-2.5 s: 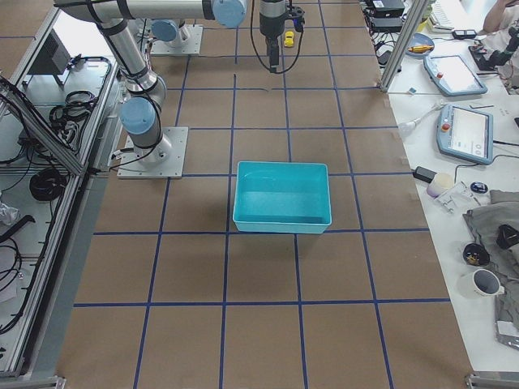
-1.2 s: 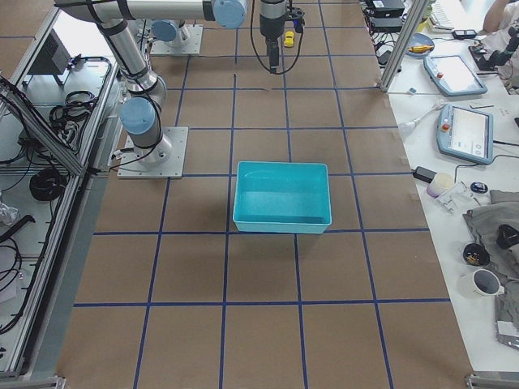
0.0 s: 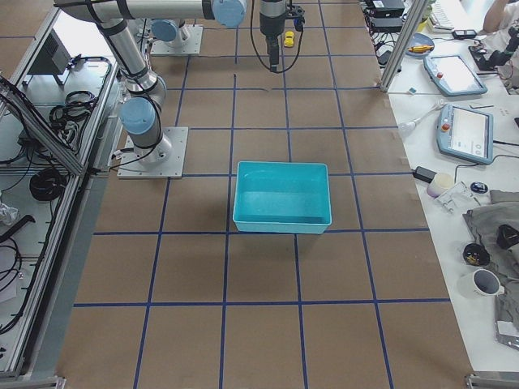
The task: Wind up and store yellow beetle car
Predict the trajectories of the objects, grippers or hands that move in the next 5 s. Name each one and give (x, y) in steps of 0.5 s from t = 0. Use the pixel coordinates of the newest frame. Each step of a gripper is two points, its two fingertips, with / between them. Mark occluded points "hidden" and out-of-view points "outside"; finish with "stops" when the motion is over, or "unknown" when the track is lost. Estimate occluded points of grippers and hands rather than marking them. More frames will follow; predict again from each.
robot's left gripper: outside outside outside outside (285, 1)/(273, 7) (291, 17)/(275, 17) (298, 31)/(283, 28) (297, 37)/(282, 34) (295, 38)/(282, 36) stops

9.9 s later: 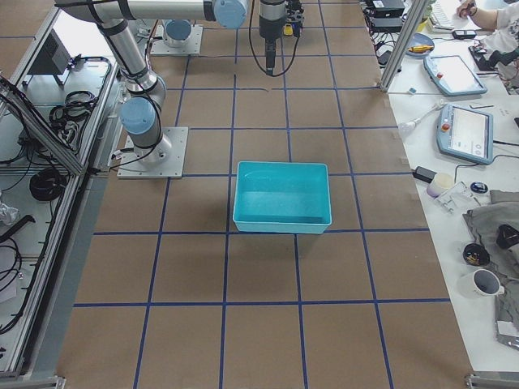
yellow beetle toy car: (288, 28) (288, 34) (289, 39) (290, 57) (291, 82) (293, 108) (294, 120) stops
robot's left gripper: (291, 28)/(284, 27) (291, 28)/(284, 27) (296, 26)/(281, 24) (296, 25)/(281, 23) (294, 21)/(278, 21) (288, 6)/(275, 12) outside outside stops
robot's right gripper: (270, 59)/(269, 75) (270, 59)/(270, 75) (270, 60)/(270, 75) (270, 60)/(270, 75) (270, 60)/(270, 75) (270, 60)/(270, 75) (270, 60)/(270, 75) (270, 61)/(270, 76) (273, 67)/(282, 82) (283, 80)/(298, 93) (285, 97)/(303, 106)

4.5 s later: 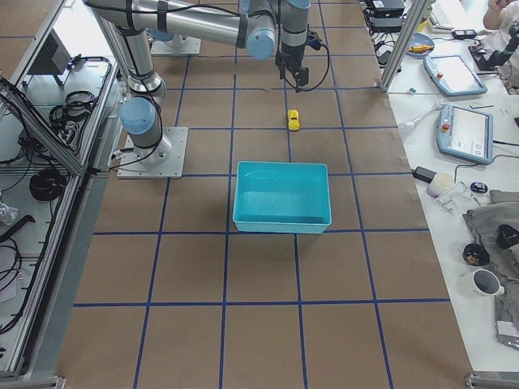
yellow beetle toy car: (294, 120) (294, 120) (294, 120) (294, 120) (294, 120) (295, 121) (298, 133) (300, 146) (290, 165) (283, 182) (284, 195)
robot's right gripper: (284, 81)/(299, 93) (285, 97)/(303, 106) (285, 104)/(305, 108) (286, 112)/(305, 115) (286, 116)/(302, 119) (290, 118)/(299, 119) (293, 116)/(304, 119) (296, 140)/(308, 143) (286, 164)/(299, 168) (277, 178)/(289, 181) (279, 188)/(291, 191)

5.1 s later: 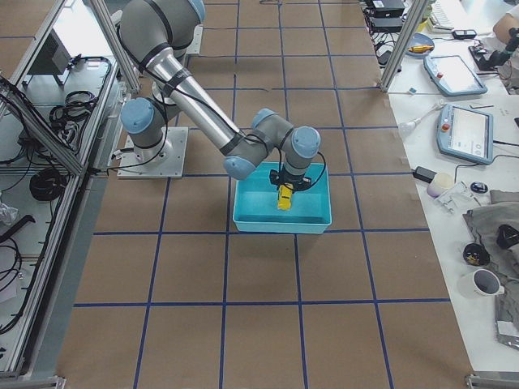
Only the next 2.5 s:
robot's right gripper: (279, 188)/(291, 191) (277, 178)/(301, 186) (279, 144)/(294, 162) (283, 105)/(287, 126) (282, 72)/(281, 90) (277, 61)/(276, 77)

